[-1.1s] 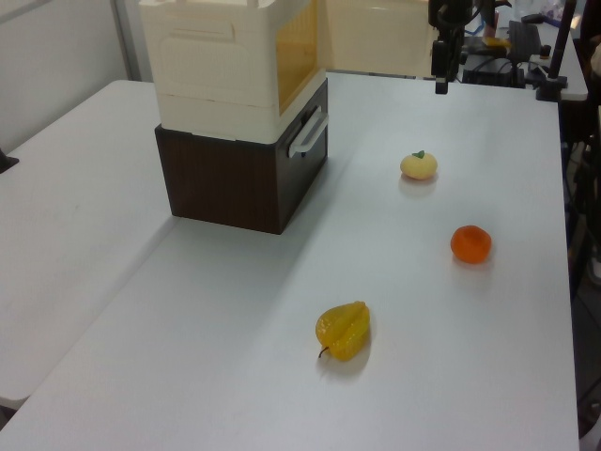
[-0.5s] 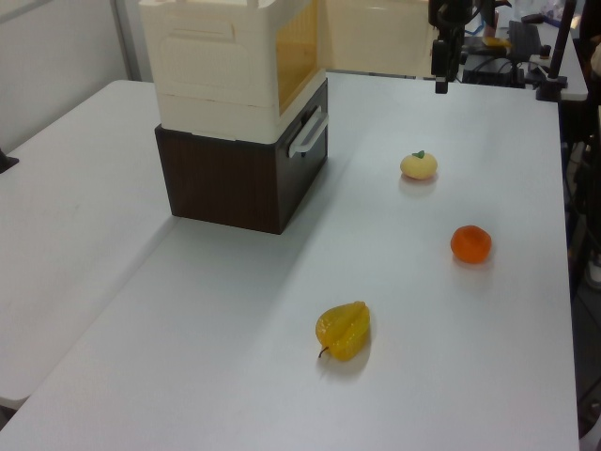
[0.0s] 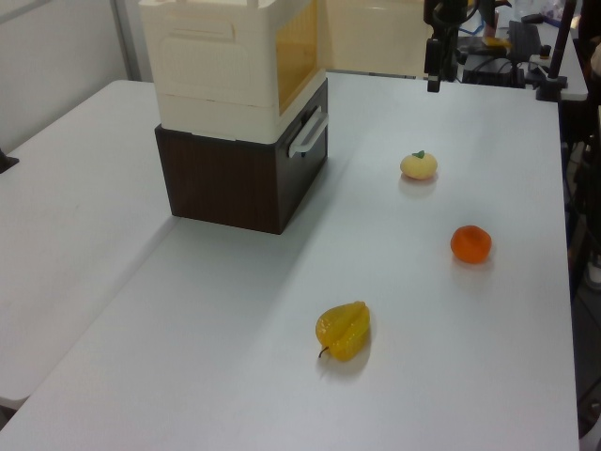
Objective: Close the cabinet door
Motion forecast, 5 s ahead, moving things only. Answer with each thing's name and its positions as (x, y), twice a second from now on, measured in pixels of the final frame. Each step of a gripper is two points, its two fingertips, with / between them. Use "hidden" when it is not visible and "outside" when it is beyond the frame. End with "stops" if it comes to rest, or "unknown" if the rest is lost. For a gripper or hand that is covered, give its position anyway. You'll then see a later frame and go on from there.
cream cabinet door: (383, 36) (383, 36) (383, 36) (383, 36) (383, 36) (383, 36) (382, 38) (362, 47) (313, 53) (302, 53) (302, 53)
black robot gripper: (433, 90)/(449, 79) (436, 89)/(442, 83) (433, 70)/(437, 67) (425, 17)/(429, 14) outside outside outside (368, 10)/(372, 8) (323, 24)/(326, 21) (318, 27)/(321, 24) (342, 42)/(345, 38)

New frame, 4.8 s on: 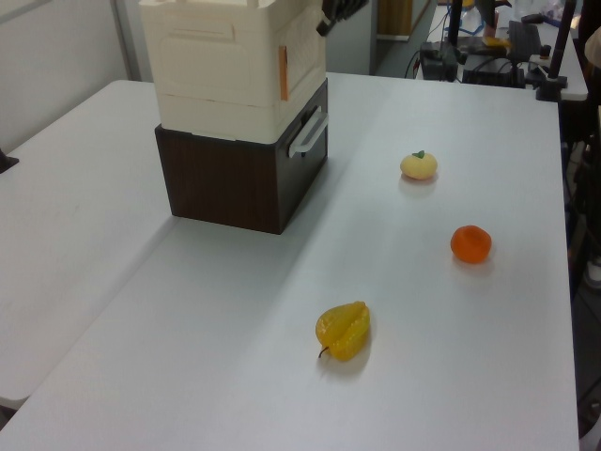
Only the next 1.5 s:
black robot gripper: (321, 34)/(324, 30) (385, 59)/(388, 55) (419, 73)/(423, 68) (429, 74)/(440, 67)

